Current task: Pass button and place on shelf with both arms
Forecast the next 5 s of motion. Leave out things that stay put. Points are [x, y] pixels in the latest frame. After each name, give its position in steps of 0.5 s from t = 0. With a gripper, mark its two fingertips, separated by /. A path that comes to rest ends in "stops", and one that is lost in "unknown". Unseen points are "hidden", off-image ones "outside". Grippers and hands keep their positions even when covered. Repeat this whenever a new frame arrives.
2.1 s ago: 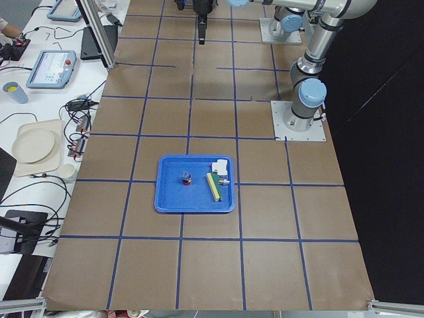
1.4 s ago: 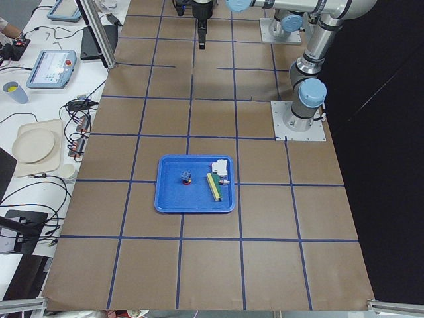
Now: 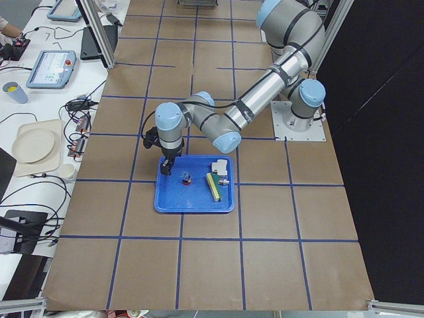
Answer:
robot's left gripper: [169, 174]/[178, 157] [174, 182]/[184, 165] [181, 182]/[189, 166] [185, 177]/[188, 170] [192, 153]/[195, 147] [201, 105]/[203, 98] [209, 60]/[210, 53] [210, 31]/[211, 24] [210, 15]/[211, 8] [207, 14]/[207, 6] [207, 12]/[207, 4]
robot's right gripper: outside outside outside outside outside outside outside outside/[216, 0] stops

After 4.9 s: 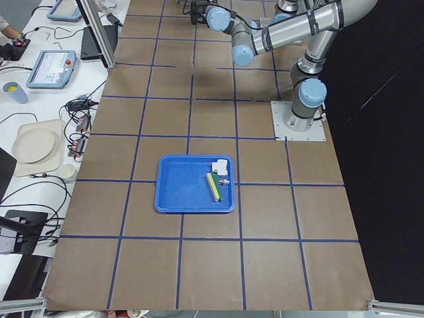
robot's right gripper: outside/[216, 0] [201, 3]/[219, 3] [205, 7]/[222, 6] [207, 4]/[224, 3] [208, 3]/[226, 2] [209, 3]/[227, 2] outside outside stops

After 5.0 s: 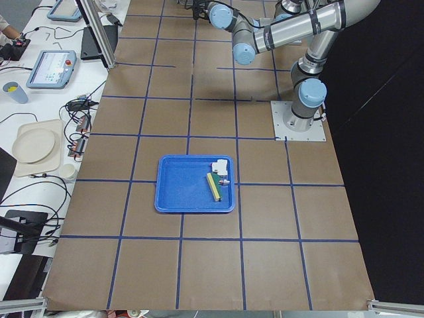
robot's right gripper: outside [213, 0]/outside outside [210, 1]/outside [209, 1]/[227, 1] [209, 2]/[226, 1] [209, 5]/[227, 4] [211, 6]/[225, 5] [214, 7]/[222, 6] stops

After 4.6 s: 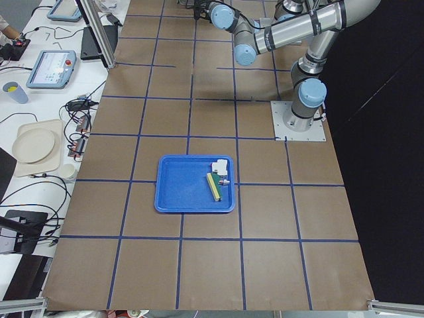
robot's left gripper: [210, 7]/outside [209, 12]/outside [202, 18]/outside [186, 44]/[184, 24] [175, 61]/[172, 42] [187, 60]/[186, 45] [191, 49]/[193, 36] [196, 52]/[196, 38] [199, 49]/[199, 35] [199, 49]/[199, 35] [196, 48]/[196, 34]
robot's right gripper: [214, 6]/[222, 6] [213, 6]/[221, 6] [209, 2]/[217, 2] outside outside outside outside outside outside outside outside

